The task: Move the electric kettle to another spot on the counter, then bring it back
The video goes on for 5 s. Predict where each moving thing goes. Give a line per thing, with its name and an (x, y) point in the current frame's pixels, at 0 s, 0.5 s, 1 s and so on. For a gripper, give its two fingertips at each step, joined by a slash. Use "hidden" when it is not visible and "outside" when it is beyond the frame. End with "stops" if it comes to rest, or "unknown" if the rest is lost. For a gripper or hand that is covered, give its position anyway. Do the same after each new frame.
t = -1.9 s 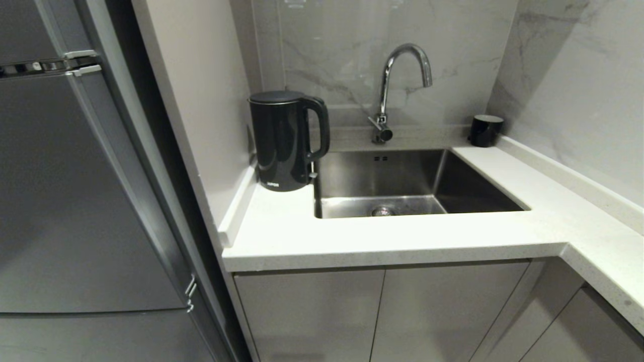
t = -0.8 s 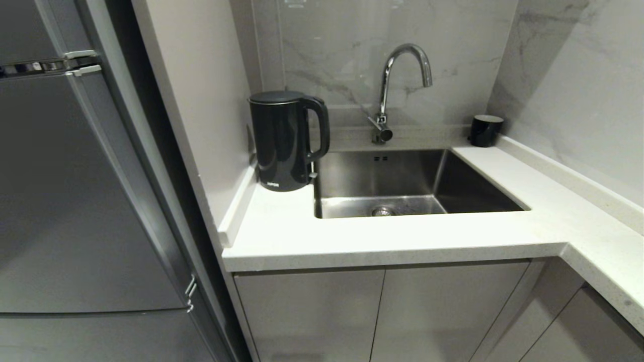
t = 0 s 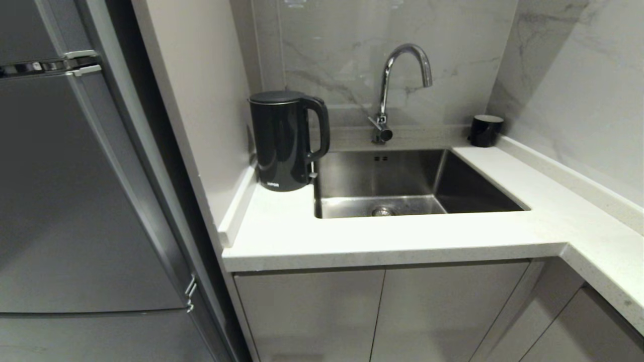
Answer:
black electric kettle: (287, 141) (287, 141) (287, 141) (289, 161) (292, 185) (292, 196) (293, 205) (294, 210) (294, 214) stops

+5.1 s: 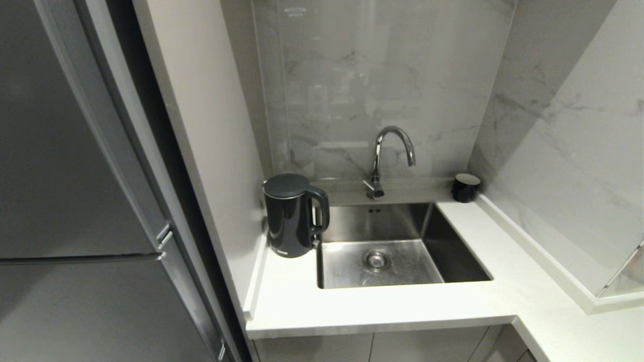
black electric kettle: (294, 215) (294, 215) (294, 215) (291, 214) (275, 215) (276, 215) (276, 215) (276, 215) (276, 215) (276, 215) (257, 218)

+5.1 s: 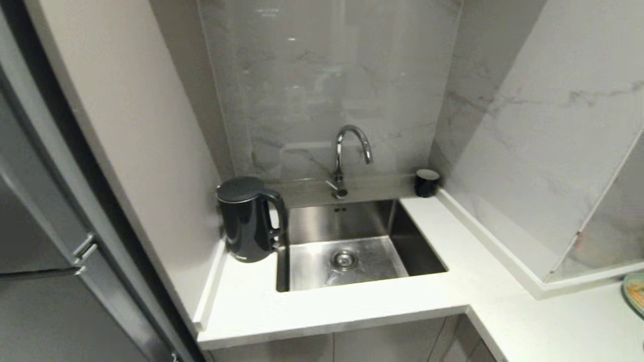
black electric kettle: (251, 219) (187, 239) (124, 258) (82, 271) stops
robot's left gripper: outside outside outside/(1, 361) (74, 258)/(77, 258) (131, 256)/(133, 256) (139, 277)/(146, 276) (122, 293)/(158, 285) (112, 277)/(158, 269) (110, 273)/(159, 264) (109, 270)/(158, 260) (111, 261)/(160, 252)

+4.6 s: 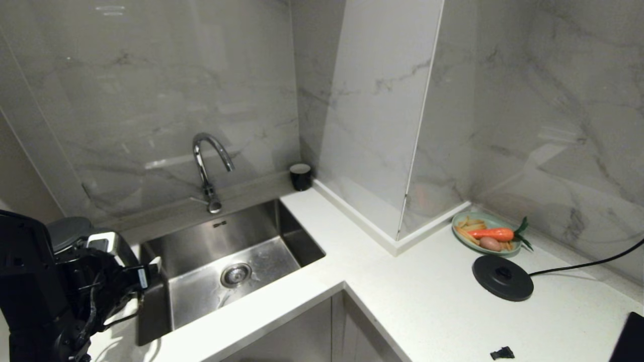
black electric kettle: (82, 271) (82, 271) (82, 271) (82, 271) (82, 271) (82, 271) (82, 272) (84, 271) (92, 265) (111, 256) (147, 247)
robot's left gripper: (109, 268)/(159, 258) (112, 260)/(160, 250) (114, 254)/(162, 245) (108, 250)/(156, 240) (108, 246)/(156, 236) (122, 240)/(142, 236) (125, 240)/(135, 238) (120, 229)/(130, 227) (118, 215)/(129, 213) (145, 208)/(156, 207) (187, 205)/(197, 205)

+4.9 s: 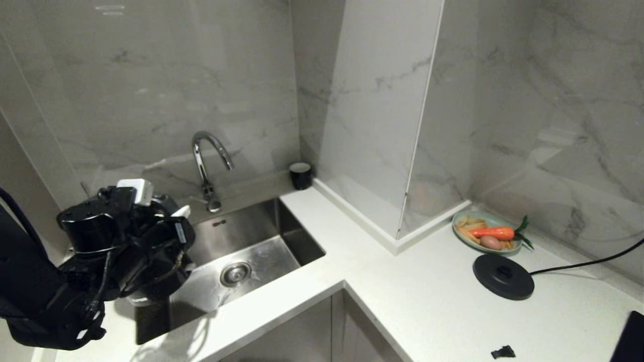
black electric kettle: (136, 248) (179, 243) (215, 240) (231, 244) (232, 250) (231, 256) (236, 258) (256, 252) (285, 225) (301, 216) (316, 211)
robot's left gripper: (175, 206)/(185, 206) (225, 202)/(235, 202) (255, 202)/(265, 203) (269, 207)/(279, 208) (271, 216)/(281, 218) (272, 227)/(282, 229) (277, 227)/(287, 229) (300, 218)/(310, 220) (329, 193)/(339, 195) (348, 197)/(358, 200) (360, 186)/(370, 188)

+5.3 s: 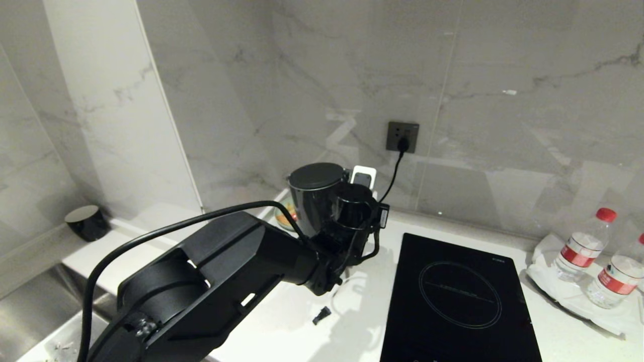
robot's left gripper: (364, 185)/(373, 187) (363, 185)/(371, 187) (347, 187)/(355, 188) (352, 192)/(359, 193) (358, 194)/(366, 196) (354, 194)/(361, 196) (355, 195)/(362, 197) (359, 199)/(367, 201) (361, 198)/(375, 201) (353, 200)/(383, 208) (342, 216)/(378, 227)

